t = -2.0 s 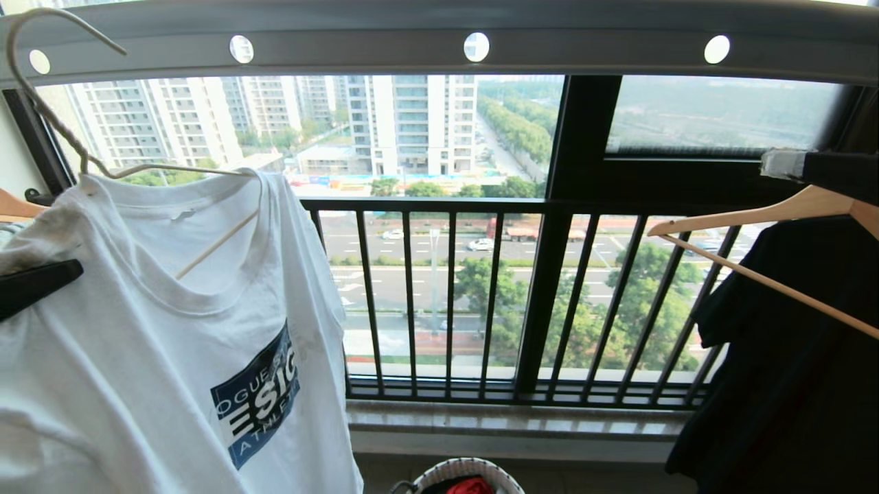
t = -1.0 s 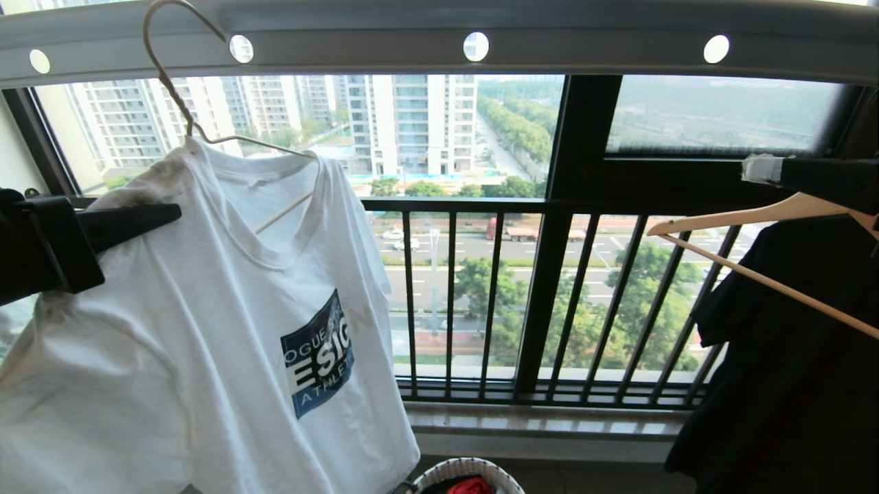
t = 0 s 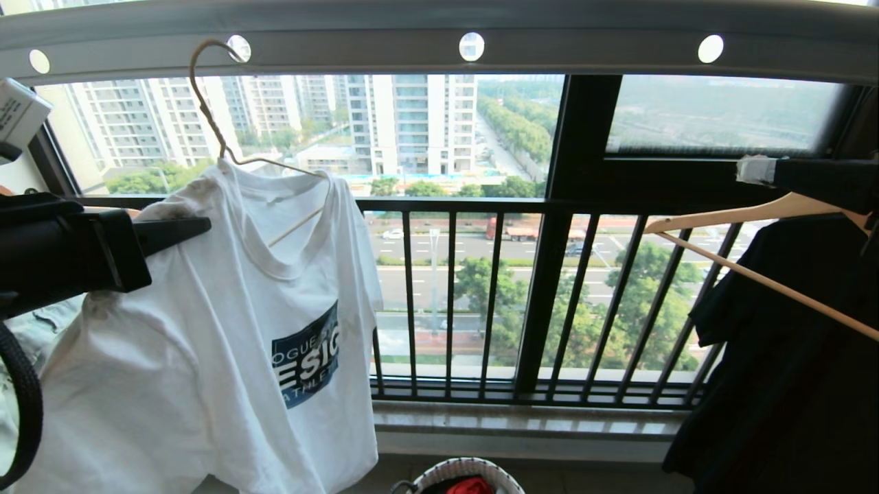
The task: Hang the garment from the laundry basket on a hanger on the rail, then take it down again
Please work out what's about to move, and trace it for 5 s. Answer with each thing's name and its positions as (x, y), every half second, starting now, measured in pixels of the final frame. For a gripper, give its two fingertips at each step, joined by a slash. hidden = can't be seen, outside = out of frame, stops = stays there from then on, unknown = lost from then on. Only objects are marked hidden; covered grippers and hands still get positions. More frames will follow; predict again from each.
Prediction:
white printed T-shirt: (209, 338) (221, 344) (231, 346) (231, 346) (238, 341) (251, 339) (244, 340) (240, 342) (241, 345) (236, 346) (227, 346)
thin metal wire hanger: (190, 195) (204, 209) (217, 215) (219, 211) (224, 204) (233, 200) (229, 200) (226, 203) (225, 207) (221, 210) (214, 212)
robot's left gripper: (202, 218)/(207, 218) (194, 223)/(220, 222) (157, 206)/(209, 201) (89, 211)/(126, 200) (16, 244)/(20, 243) outside outside outside outside outside/(1, 402) outside
robot's right gripper: (742, 175)/(743, 175) (743, 173)/(744, 173) (747, 170)/(748, 170) (751, 165)/(752, 165) (732, 177)/(733, 177) (695, 201)/(696, 201) (674, 216)/(675, 216) (662, 224)/(663, 223) (657, 228)/(658, 227) stops

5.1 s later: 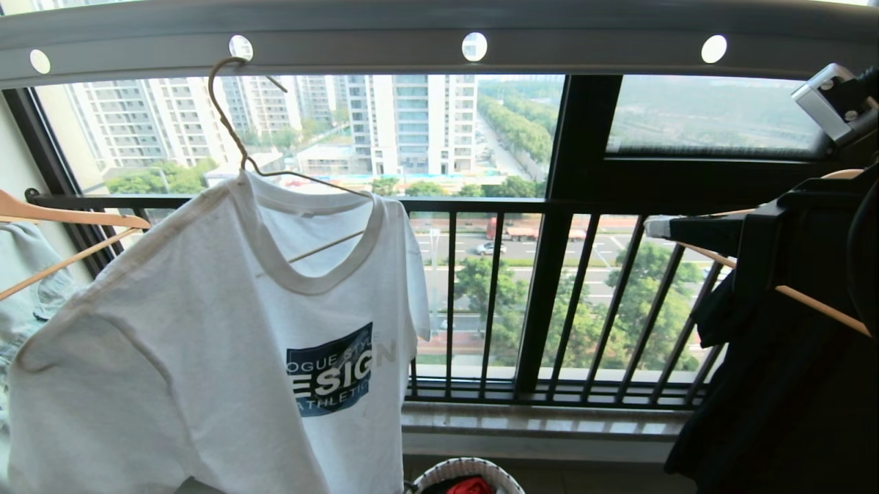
robot's left gripper: outside outside/(41, 426) (49, 395)/(111, 428) (99, 397)/(126, 416) (101, 424)/(103, 425) (102, 458)/(105, 458) (104, 469)/(106, 469) (96, 462)/(99, 462) (57, 412)/(60, 412) (30, 387)/(33, 386) (18, 402)/(20, 401)
robot's right gripper: (652, 231)/(654, 230) (653, 232)/(654, 231) (654, 232)/(655, 231) (655, 230)/(656, 230) (657, 227)/(658, 227) (658, 226)/(659, 225) (659, 225)/(660, 225) (644, 230)/(645, 230) (610, 227)/(611, 227) (599, 231)/(600, 231) (596, 232)/(597, 232)

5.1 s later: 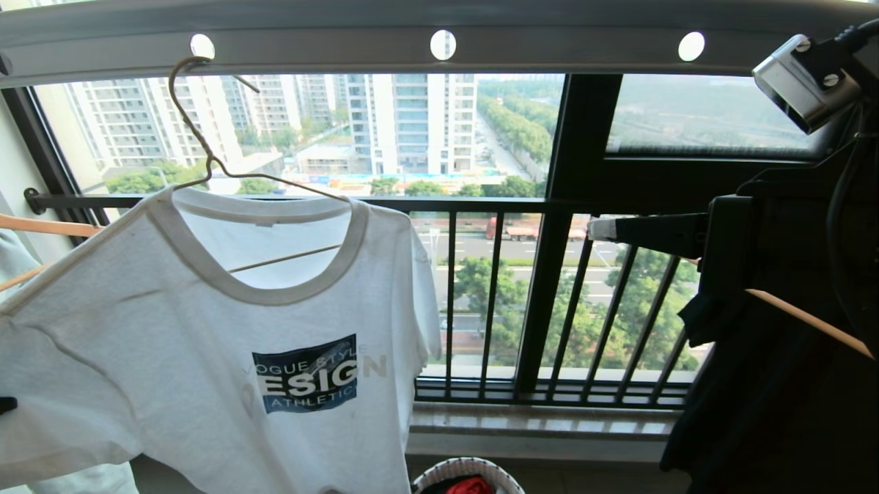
white printed T-shirt: (214, 346) (220, 346) (226, 347) (232, 346) (233, 345) (223, 346) (210, 349) (212, 350) (214, 351) (230, 353) (225, 353)
thin metal wire hanger: (192, 207) (198, 208) (204, 208) (223, 206) (223, 210) (207, 214) (192, 217) (199, 222) (206, 226) (219, 229) (216, 231)
robot's left gripper: (18, 403)/(21, 402) (27, 415)/(29, 414) (33, 414)/(36, 413) (44, 409)/(47, 408) (60, 403)/(62, 403) (65, 395)/(67, 395) (80, 390)/(83, 390) (100, 385)/(102, 386) (107, 390)/(109, 391) (116, 396)/(118, 398) (117, 436)/(119, 438)
robot's right gripper: (596, 232)/(597, 232) (593, 234)/(594, 234) (568, 251)/(569, 250) (493, 184)/(494, 184) (380, 144)/(381, 144) (303, 147)/(305, 147) (280, 164)/(282, 164) (272, 138)/(275, 138) (259, 147)/(261, 147) (233, 155)/(235, 155) (204, 166)/(252, 150)

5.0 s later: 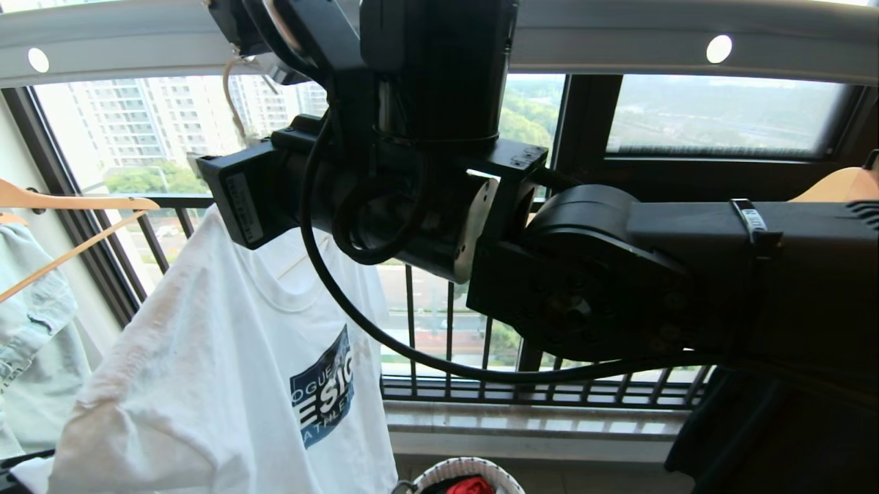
robot's left gripper: (117, 436)/(119, 438) (121, 474)/(123, 477) outside outside outside outside outside stops
robot's right gripper: (204, 166)/(252, 150) (173, 189)/(263, 153) (163, 201)/(265, 155) (176, 215)/(278, 167) (174, 203)/(281, 156) (179, 194)/(287, 149) (186, 201)/(294, 158) (233, 178)/(290, 159) (238, 194)/(240, 193) (235, 216)/(236, 215) (215, 242)/(217, 241)

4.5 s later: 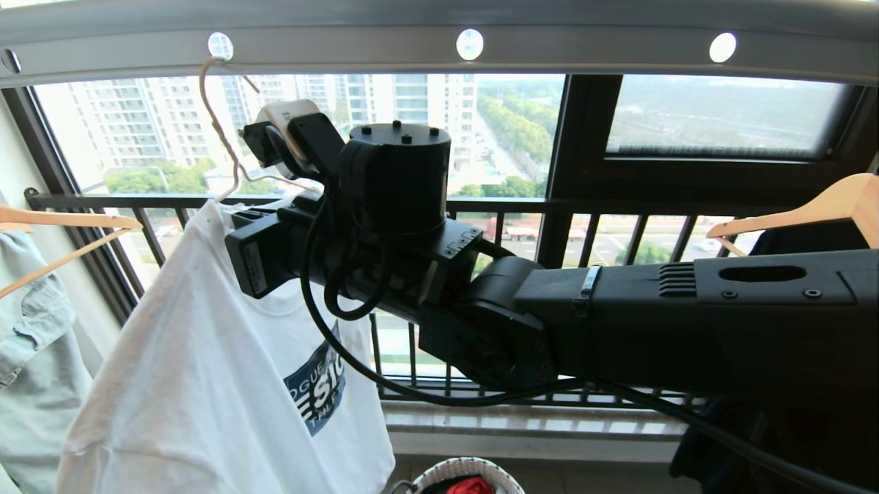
thin metal wire hanger: (214, 240) (204, 241) (193, 244) (195, 246) (207, 246) (218, 246) (221, 246) (223, 246) (218, 246) (215, 246) (223, 244)
robot's right gripper: (234, 218)/(236, 217) (211, 244)/(213, 244) (172, 266)/(174, 265) (168, 287)/(171, 286) (172, 302)/(174, 300) (155, 233)/(158, 232) (164, 251)/(167, 249) (180, 261)/(183, 260) (193, 290)/(195, 289) (190, 282)/(192, 281) (205, 251)/(208, 250)

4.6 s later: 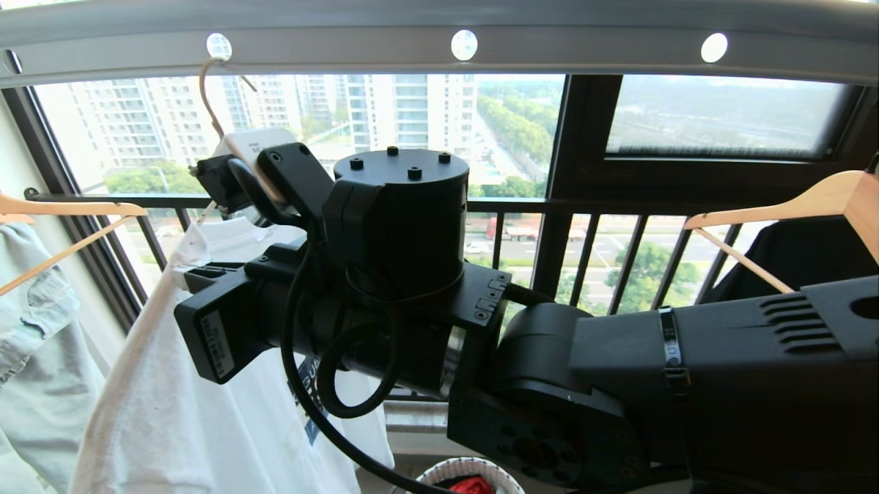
white printed T-shirt: (232, 354) (241, 352) (250, 350) (255, 347) (243, 346) (225, 347) (228, 347) (229, 348) (230, 349) (245, 350) (249, 348)
thin metal wire hanger: (216, 246) (224, 244) (233, 242) (239, 239) (225, 237) (205, 237) (206, 235) (209, 233) (212, 232) (223, 230) (225, 228)
robot's right gripper: (189, 276)/(192, 275) (214, 243)/(216, 242) (283, 233)/(285, 232) (349, 265)/(351, 264) (432, 287)/(434, 286) (534, 272)/(535, 271) (823, 234)/(825, 233) outside outside outside outside

